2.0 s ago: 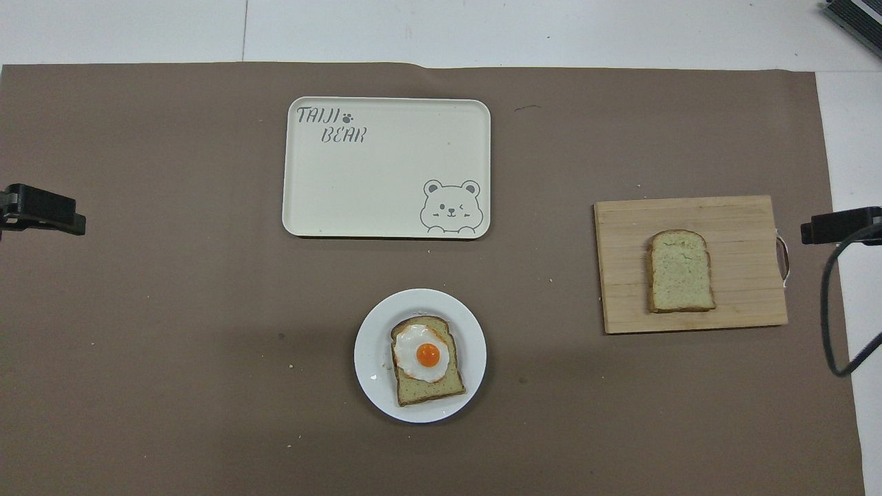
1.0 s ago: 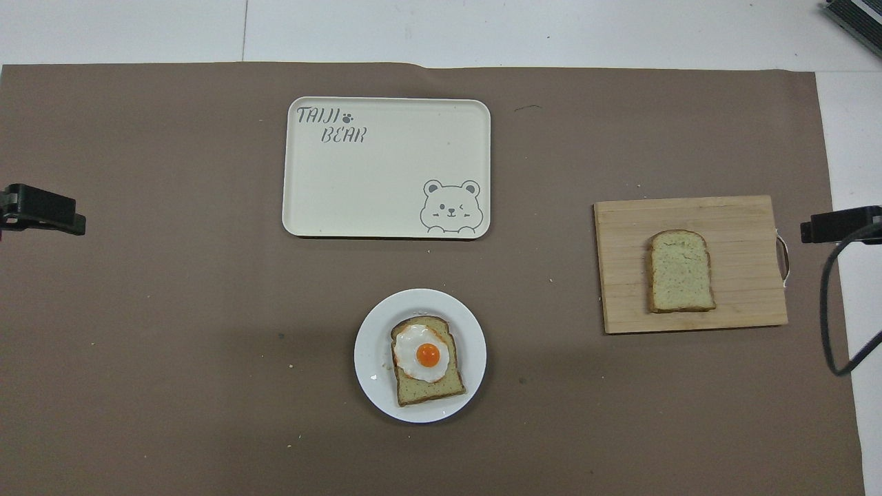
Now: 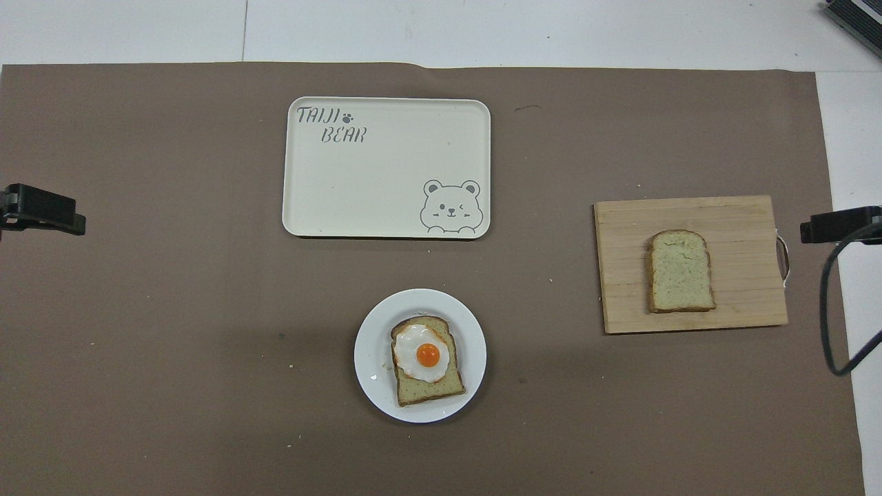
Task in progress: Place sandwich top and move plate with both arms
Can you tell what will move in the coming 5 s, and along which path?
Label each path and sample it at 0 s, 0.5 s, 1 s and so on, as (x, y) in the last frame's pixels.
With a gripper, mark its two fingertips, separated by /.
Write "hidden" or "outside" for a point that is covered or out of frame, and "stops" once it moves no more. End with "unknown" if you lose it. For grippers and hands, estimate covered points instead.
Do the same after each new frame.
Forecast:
robot's right gripper: outside/(809, 232) outside/(809, 232) outside/(809, 233) outside/(808, 237) outside/(805, 238) (881, 238)/(802, 241) (850, 227)/(775, 230) (808, 225)/(741, 229) (770, 215)/(708, 222) (756, 209)/(698, 218) (748, 218)/(697, 223)

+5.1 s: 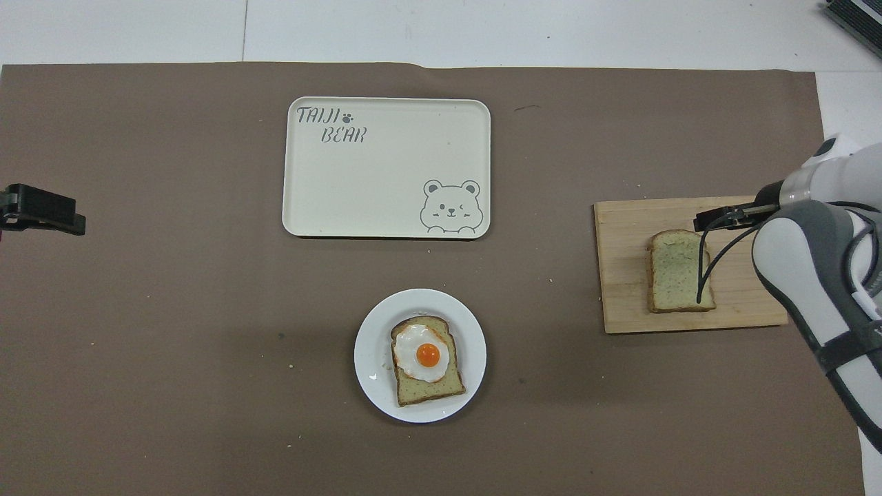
plain bread slice: (681, 271) (681, 271) (681, 271) (681, 271) (681, 271) (681, 271) (679, 270) (680, 268) (689, 262) (673, 270) (625, 281)
robot's right gripper: (748, 219)/(698, 224) (734, 232)/(689, 237) (725, 245)/(681, 248) (721, 251)/(679, 254) (704, 253)/(688, 254) (700, 253)/(697, 253) (700, 253)/(697, 253) (701, 248)/(698, 248) (717, 243)/(714, 243) (702, 249)/(699, 249) (652, 258)/(650, 258)

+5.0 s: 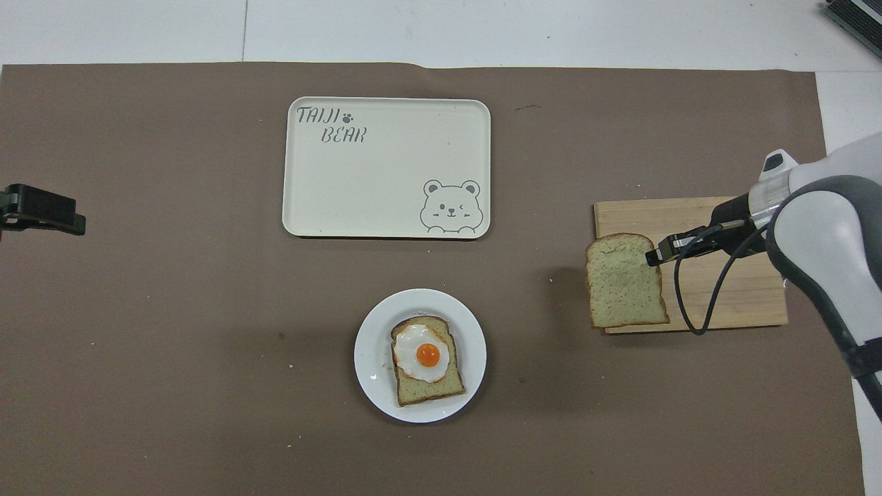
plain bread slice: (626, 281) (574, 293) (510, 308) (451, 323) (417, 339) (418, 353) stops
robot's right gripper: (654, 258)/(651, 258) (598, 267)/(596, 267) (541, 281)/(539, 282) (478, 300)/(475, 300) (444, 315)/(441, 315) (446, 328)/(443, 328) (438, 333)/(435, 334) (437, 335)/(434, 335) (443, 329)/(440, 330) (454, 319)/(426, 323) (497, 278)/(450, 290)

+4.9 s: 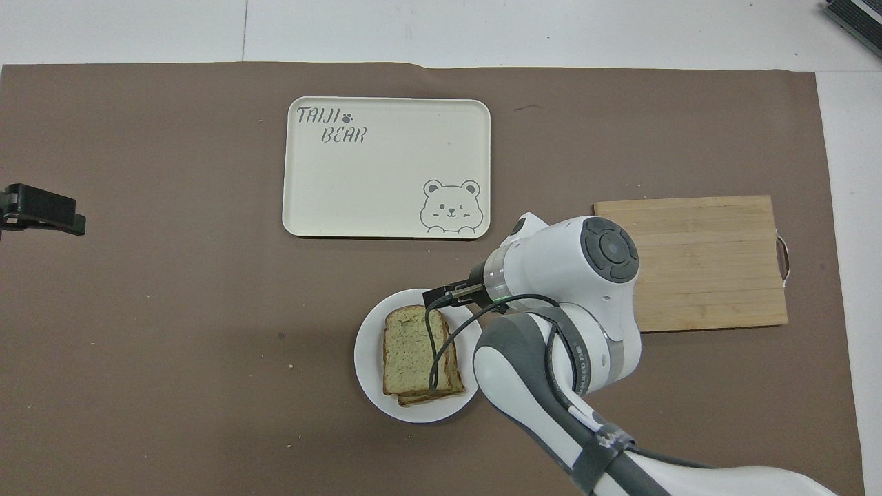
robot's left gripper: (75, 225)/outside (81, 225)/(2, 232) (152, 247)/(84, 250) (216, 253)/(162, 260) (263, 260)/(220, 269) (298, 287)/(268, 289) (325, 312)/(301, 314) (348, 334)/(324, 336) (369, 349)/(344, 353) (370, 353)/(350, 355) (371, 357)/(357, 359)
robot's right gripper: (476, 292)/(430, 302) (546, 250)/(498, 262) (568, 221)/(516, 232) (583, 202)/(528, 214) (642, 176)/(583, 183) (738, 171)/(672, 170) (828, 224)/(753, 219) outside/(812, 247) outside/(824, 263) outside/(820, 263) outside/(816, 263)

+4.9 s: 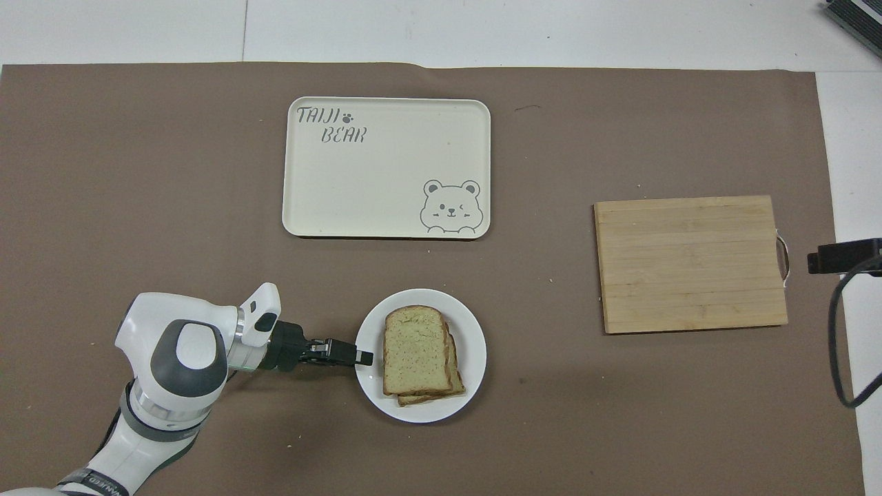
plain bread slice: (416, 351) (423, 350) (422, 346) (415, 329) (398, 283) (387, 228) (382, 184) (380, 155) (382, 157) (386, 163) (391, 164)
white round plate: (420, 355) (426, 355) (424, 351) (417, 334) (401, 288) (391, 234) (387, 191) (385, 162) (387, 164) (389, 170) (392, 171)
bread slice with fried egg: (427, 361) (433, 360) (431, 356) (424, 340) (410, 296) (400, 242) (395, 198) (393, 168) (394, 170) (396, 175) (399, 177)
robot's left gripper: (370, 356)/(356, 358) (372, 362)/(369, 362) (372, 361)/(370, 361) (359, 343)/(358, 343) (343, 303)/(342, 304) (332, 246)/(331, 247) (320, 194)/(320, 195) (328, 174)/(327, 175) (330, 177)/(330, 178) (334, 180)/(334, 181) (343, 180)/(342, 181)

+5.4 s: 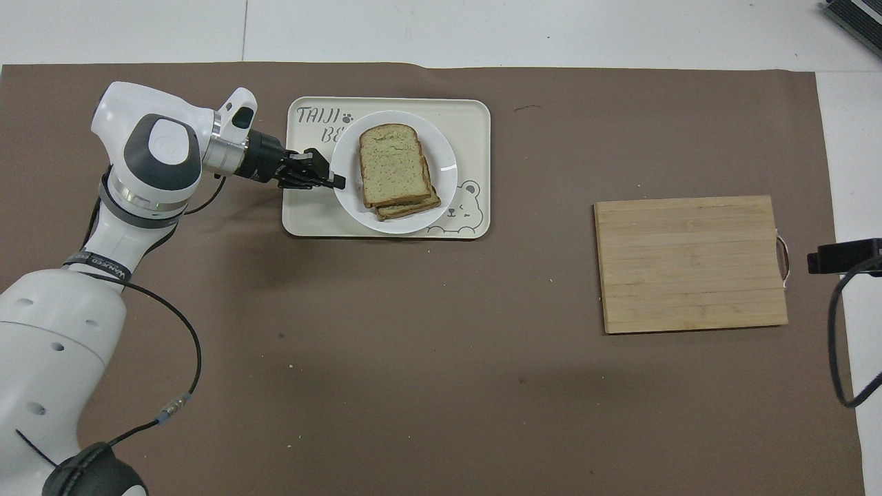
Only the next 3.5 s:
robot's left gripper: (342, 182)/(341, 183) (339, 171)/(320, 182) (329, 163)/(299, 176) (306, 147)/(263, 152) (225, 122)/(169, 120) (140, 161)/(71, 159) (92, 224)/(12, 224) (93, 240)/(14, 239)

